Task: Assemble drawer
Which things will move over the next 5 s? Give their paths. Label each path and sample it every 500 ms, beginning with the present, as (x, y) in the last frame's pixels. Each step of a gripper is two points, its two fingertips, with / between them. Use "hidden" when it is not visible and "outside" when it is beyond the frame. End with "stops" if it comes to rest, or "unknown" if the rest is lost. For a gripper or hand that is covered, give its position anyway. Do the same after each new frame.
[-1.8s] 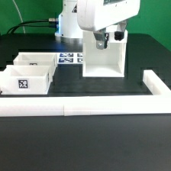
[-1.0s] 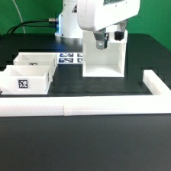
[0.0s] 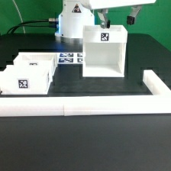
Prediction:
white drawer cabinet box: (105, 51) (105, 51) (105, 51) (105, 51) (105, 51) (104, 51) (103, 51) (104, 54) (108, 61) (113, 66) (115, 67)
gripper: (108, 27)/(129, 24) (106, 24)/(130, 23) (107, 26)/(132, 24) (107, 30)/(132, 27) (110, 35)/(133, 33) (118, 35)/(126, 34) (121, 34)/(123, 34) (122, 35)/(124, 35) (128, 43)/(130, 42) (136, 47)/(138, 47) (137, 47)/(139, 46)

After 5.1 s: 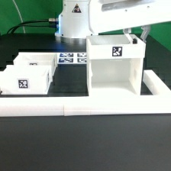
white drawer cabinet box: (116, 67) (112, 65) (113, 65) (118, 65) (124, 65) (127, 65) (131, 67) (135, 69) (137, 71) stops
gripper: (137, 47)/(139, 46) (137, 47)/(139, 47) (135, 49)/(137, 49) (137, 49)/(139, 49) (139, 50)/(140, 50) (141, 50)/(141, 50) (143, 54)/(144, 54) (146, 57)/(147, 57) (149, 60)/(150, 60) (146, 57)/(155, 60) (144, 55)/(158, 59)

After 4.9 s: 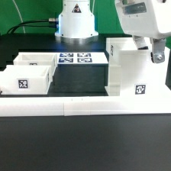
gripper: (145, 56)/(158, 60) (131, 42)/(149, 43) (126, 43)/(151, 42) (115, 35)/(146, 29) (101, 35)/(133, 29) (58, 33)/(88, 29) (58, 35)/(88, 31) (48, 46)/(76, 45) (42, 61)/(69, 60) (39, 62)/(67, 60) (34, 72)/(61, 71)

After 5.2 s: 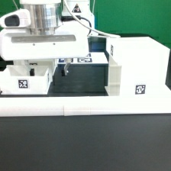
white drawer with knob: (26, 80) (26, 80) (26, 80) (25, 79) (32, 78) (41, 75) (48, 74) (60, 78) (63, 79) (69, 80) (75, 81)
gripper: (34, 76)/(61, 75) (34, 80)/(60, 80) (43, 80)/(50, 80) (46, 80)/(48, 80) (55, 73)/(57, 73) (64, 69)/(65, 69) (63, 70)/(65, 70) (67, 73)/(67, 73) (63, 73)/(64, 73) (63, 74)/(63, 73) (69, 75)/(69, 75)

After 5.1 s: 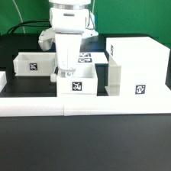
white drawer with knob: (76, 81) (76, 81) (81, 82) (87, 85) (92, 87) (92, 87) (93, 87) (94, 87) (96, 87) (98, 87) (98, 87)
gripper: (70, 75)/(70, 75) (70, 76)/(70, 75) (73, 77)/(73, 76) (79, 79)/(79, 78) (81, 81)/(81, 80) (83, 82)/(83, 82) (83, 82)/(83, 82) (83, 82)/(83, 82) (87, 83)/(87, 82) stops

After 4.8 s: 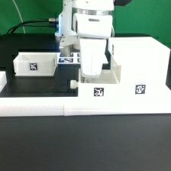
gripper: (88, 82)/(87, 82) (86, 82)/(86, 82) (86, 82)/(86, 82) (86, 83)/(85, 82) (83, 83)/(83, 82) (84, 83)/(84, 83) (85, 83)/(85, 83) (85, 83)/(85, 83) (84, 83)/(84, 82) (85, 83)/(84, 82) (83, 83)/(83, 82)

